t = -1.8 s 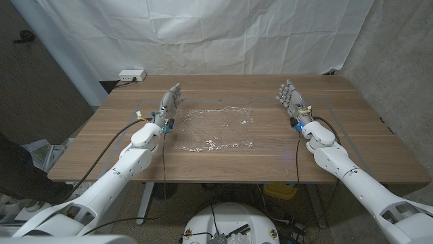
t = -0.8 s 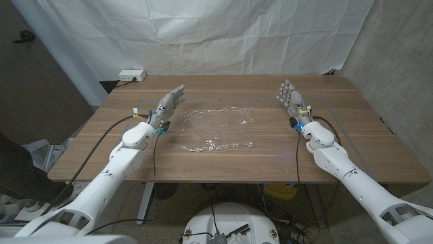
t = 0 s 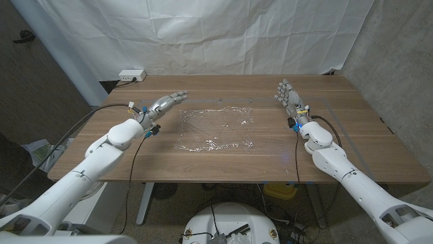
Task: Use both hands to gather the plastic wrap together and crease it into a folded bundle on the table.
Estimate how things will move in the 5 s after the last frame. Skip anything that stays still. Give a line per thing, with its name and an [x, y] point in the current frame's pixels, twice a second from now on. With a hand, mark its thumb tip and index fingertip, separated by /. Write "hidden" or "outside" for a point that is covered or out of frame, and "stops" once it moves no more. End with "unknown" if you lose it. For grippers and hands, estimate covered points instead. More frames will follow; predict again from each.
left robot hand: [183, 99]/[187, 92] [187, 105]/[189, 98] [182, 114]/[189, 107] [180, 120]/[188, 116] [181, 123]/[186, 121] [183, 125]/[186, 123] [184, 127]/[187, 125] stops
right robot hand: [275, 96]/[285, 79] [274, 96]/[283, 79] [274, 96]/[283, 79] [274, 95]/[281, 80] [275, 97]/[276, 84] [269, 97]/[270, 90] [261, 98]/[265, 96] [257, 107]/[263, 103] [254, 115]/[262, 110] [251, 122]/[261, 116] [248, 126]/[258, 121]

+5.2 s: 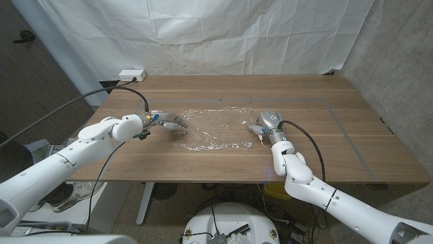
clear plastic wrap: [215, 129] [215, 128] [214, 128] [213, 128] [213, 128] [213, 127] [213, 127] [212, 126] [210, 125] [207, 124] [204, 123]
right robot hand: [247, 127]/[257, 122] [246, 125]/[257, 121] [245, 124]/[257, 120] [248, 125]/[258, 121] [245, 126]/[254, 121] [245, 126]/[250, 121] [243, 123]/[247, 119] [239, 115]/[242, 111] [232, 109]/[235, 106] [222, 106]/[225, 104] [211, 104]/[215, 101]

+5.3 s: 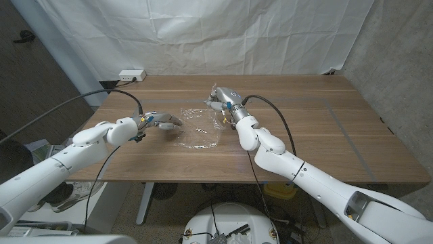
clear plastic wrap: [202, 123] [197, 122] [196, 123] [194, 125] [193, 126] [191, 128] [188, 129] stops
left robot hand: [177, 127]/[182, 124] [177, 127]/[182, 124] [177, 127]/[182, 124] [177, 127]/[182, 124] [177, 128]/[181, 124] [173, 129]/[177, 126] [170, 131]/[173, 127] [169, 131]/[171, 127] [164, 125]/[165, 120] [157, 119]/[159, 110] [157, 116]/[160, 107]
right robot hand: [205, 102]/[208, 100] [194, 102]/[197, 100] [189, 105]/[193, 102] [185, 107]/[189, 104] [181, 109]/[186, 107] [178, 113]/[182, 110] [173, 115]/[179, 113] [172, 112]/[179, 112] [176, 110]/[182, 110] [181, 109]/[187, 109] [186, 109]/[192, 106]

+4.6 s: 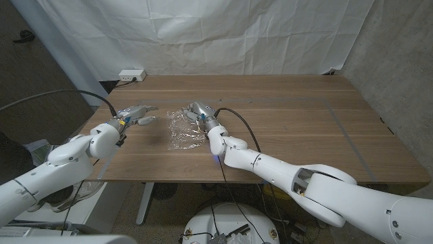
left robot hand: [156, 118]/[158, 108] [158, 116]/[160, 107] [162, 110]/[163, 100] [164, 103]/[164, 94] [164, 100]/[163, 91] stops
right robot hand: [182, 109]/[187, 108] [187, 108]/[193, 106] [186, 117]/[192, 115] [185, 128]/[188, 125] [184, 137]/[186, 132] [183, 143]/[186, 136] [183, 138]/[187, 131] [187, 123]/[191, 119] [191, 118]/[193, 114] [195, 113]/[195, 108] [198, 108]/[196, 104]

